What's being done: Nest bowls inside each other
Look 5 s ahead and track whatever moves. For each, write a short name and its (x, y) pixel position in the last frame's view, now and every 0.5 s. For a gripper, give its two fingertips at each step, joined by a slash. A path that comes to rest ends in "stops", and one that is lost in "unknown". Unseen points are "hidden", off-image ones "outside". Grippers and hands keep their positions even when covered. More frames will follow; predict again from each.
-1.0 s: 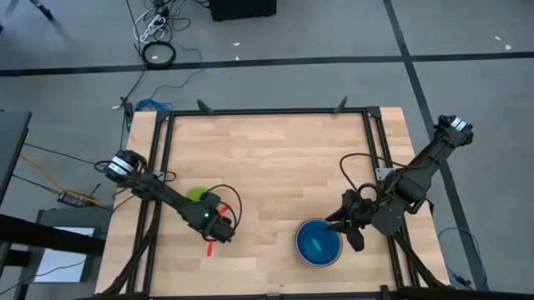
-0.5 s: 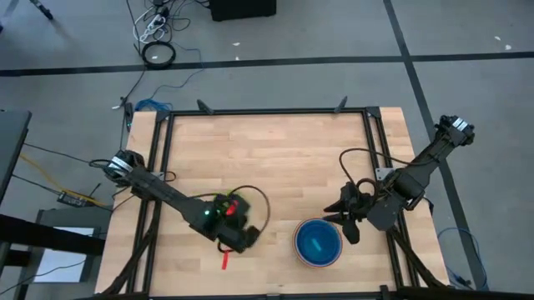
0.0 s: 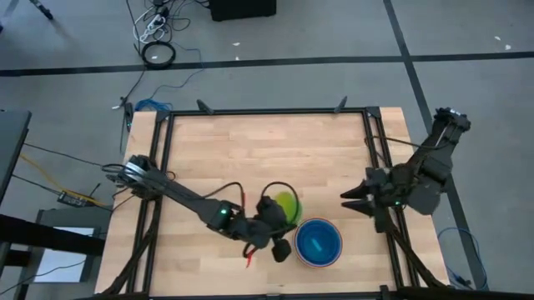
green bowl: (285, 209) (303, 223) (312, 232) (317, 239) stops
robot's left gripper: (295, 224)/(295, 224) (311, 234)/(311, 234) (318, 246)/(318, 246) (317, 243)/(319, 248) (317, 246)/(318, 253) (273, 197)/(273, 209) (269, 146)/(272, 156) (202, 124)/(204, 132) (198, 148)/(199, 155) (206, 161)/(206, 168) (211, 172)/(212, 179)
robot's right gripper: (341, 205)/(340, 198) (343, 207)/(342, 199) (341, 206)/(341, 198) (341, 206)/(341, 198) (341, 206)/(341, 198) (331, 196)/(332, 187) (320, 167)/(316, 156) (360, 146)/(356, 136) (362, 163)/(358, 154) (345, 176)/(342, 168) (338, 187)/(335, 179)

